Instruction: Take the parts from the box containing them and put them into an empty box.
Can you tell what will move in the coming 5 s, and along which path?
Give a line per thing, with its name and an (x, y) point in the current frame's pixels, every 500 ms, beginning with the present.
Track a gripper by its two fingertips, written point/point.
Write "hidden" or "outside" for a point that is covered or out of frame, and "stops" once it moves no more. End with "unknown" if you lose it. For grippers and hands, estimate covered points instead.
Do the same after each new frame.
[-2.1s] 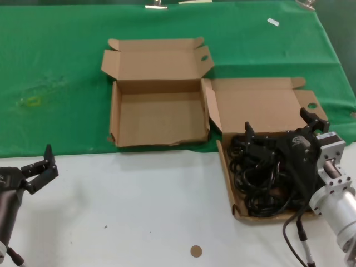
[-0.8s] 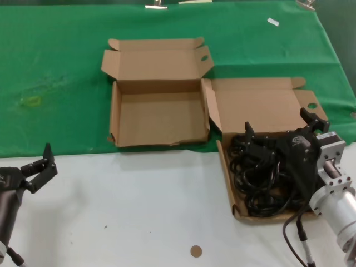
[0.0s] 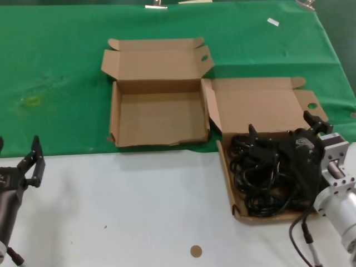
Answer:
black coiled power cord: (269, 163) (269, 163) (269, 163) (269, 163) (269, 163) (269, 163) (269, 163) (270, 163) (270, 163) (271, 162) (271, 152)
robot's left gripper: (1, 142)/(39, 140) (14, 139)/(29, 138) (19, 138)/(24, 138) stops
robot's right gripper: (253, 128)/(306, 115) (256, 135)/(305, 113) (262, 146)/(303, 111) (280, 158)/(308, 109) (296, 185)/(306, 129) (298, 196)/(296, 139) (289, 186)/(284, 132) (287, 186)/(279, 138) (284, 178)/(279, 144) (282, 169)/(279, 151) (289, 164)/(287, 155)

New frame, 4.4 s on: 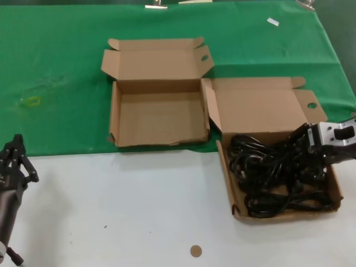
black coiled power cord: (271, 164) (271, 154) (270, 145) (263, 134) (223, 117) (184, 100) (169, 95) (160, 100) (160, 111) stops
robot's left gripper: (19, 138)/(23, 138) (19, 138)/(23, 138) (19, 138)/(23, 138) (19, 138)/(23, 138) (19, 138)/(23, 138) (19, 138)/(23, 138) (19, 138)/(23, 138) (19, 138)/(23, 138) (19, 138)/(23, 138) (19, 138)/(24, 138) (11, 140)/(31, 138)
robot's right gripper: (282, 171)/(278, 149) (287, 165)/(286, 156) (293, 157)/(292, 148) (278, 135)/(277, 127) (238, 118)/(237, 109) (197, 106)/(196, 98) (172, 100)/(172, 92) (172, 96)/(171, 86) (170, 96)/(168, 78) (168, 105)/(166, 71) (151, 119)/(159, 72)

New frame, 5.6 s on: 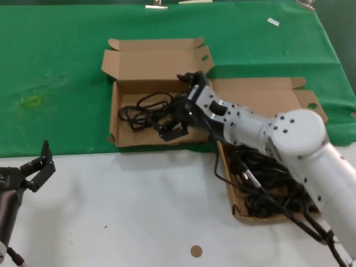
robot's left gripper: outside/(42, 141) outside/(49, 144) stops
robot's right gripper: (152, 122)/(179, 78) (177, 121)/(216, 88) (218, 123)/(266, 102) (248, 126)/(300, 113) stops

